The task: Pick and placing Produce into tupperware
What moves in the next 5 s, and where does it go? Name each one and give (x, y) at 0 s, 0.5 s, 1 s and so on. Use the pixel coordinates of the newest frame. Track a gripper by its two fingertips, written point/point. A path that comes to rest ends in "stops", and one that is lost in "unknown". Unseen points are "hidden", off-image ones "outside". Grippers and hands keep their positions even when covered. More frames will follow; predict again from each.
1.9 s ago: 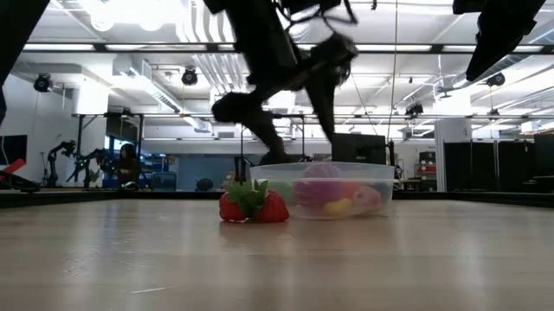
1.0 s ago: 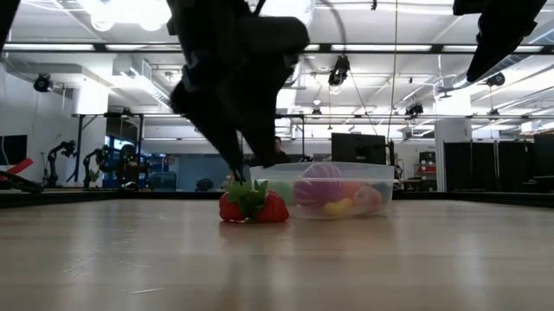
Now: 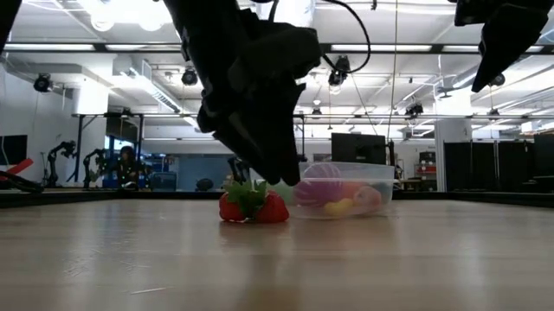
red strawberry: (267, 205) (269, 206) (271, 207) (273, 208) (272, 182) (283, 140) (297, 156) (305, 194) stops
red strawberry: (238, 204) (229, 204) (220, 205) (211, 206) (211, 206) (211, 206) (211, 206) (211, 206) (211, 206) (207, 205) (201, 204)
robot's left gripper: (279, 178)/(294, 177) (267, 194)/(282, 196) (262, 220)/(276, 225) (272, 215)/(283, 217) (281, 197)/(293, 197) (288, 122)/(301, 115) (293, 143)/(308, 138) (257, 148)/(282, 136) (190, 155)/(219, 149) (185, 196)/(217, 192) (191, 211)/(229, 205)

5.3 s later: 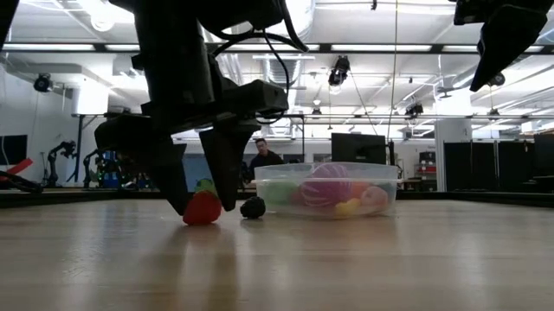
red strawberry: (203, 204) (226, 180) (249, 155) (276, 136) (307, 125) (322, 163) hidden hidden hidden hidden hidden
robot's left gripper: (189, 213)/(227, 208) (194, 213)/(219, 210) (198, 212)/(218, 209) (289, 117)/(305, 109) (297, 135)/(311, 128) (308, 132)/(336, 113) (258, 113)/(284, 101) (228, 174)/(251, 173) (241, 190)/(266, 184) (243, 195)/(267, 187) (236, 181)/(262, 173)

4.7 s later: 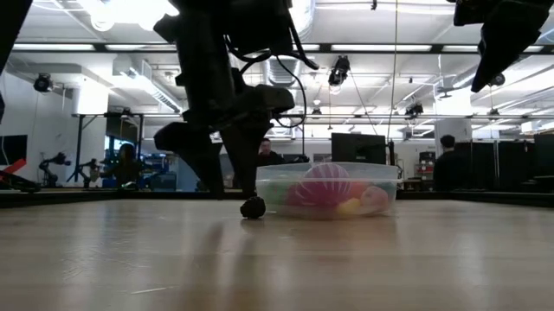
red strawberry: (301, 195) (301, 195) (308, 195) (312, 195) (313, 195) (313, 195) stops
dark blackberry: (253, 208) (253, 208) (253, 208) (253, 208) (253, 208) (254, 208) (265, 198) (300, 150) (324, 123) hidden hidden
clear plastic container: (326, 190) (326, 190) (332, 190) (334, 190) (335, 190) (335, 190) stops
robot's left gripper: (226, 196)/(250, 191) (240, 178)/(264, 170) (240, 200)/(260, 197) (252, 209)/(274, 206) (255, 212)/(266, 210) (251, 226)/(261, 226) (268, 212)/(276, 212) (299, 149)/(307, 145) (323, 133)/(330, 130) (320, 145)/(342, 137) (315, 32)/(330, 10)
robot's right gripper: (474, 89)/(474, 91) (473, 88)/(479, 93) (473, 87)/(483, 94) (474, 87)/(484, 94) (474, 87)/(484, 94) (475, 87)/(484, 94) (473, 87)/(482, 94) (473, 87)/(482, 94) (474, 87)/(481, 94) (475, 88)/(481, 94) (467, 52)/(475, 66)

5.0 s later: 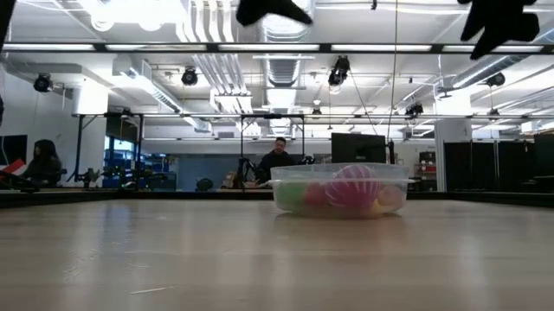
robot's left gripper: (313, 24)/(328, 0) outside outside outside outside (127, 4)/outside (125, 1)/outside (127, 6)/outside stops
robot's right gripper: (465, 47)/(474, 62) outside outside outside outside/(474, 17) (463, 28)/(450, 55) (453, 61)/(436, 85) (442, 85)/(427, 99) (440, 94)/(427, 111) stops

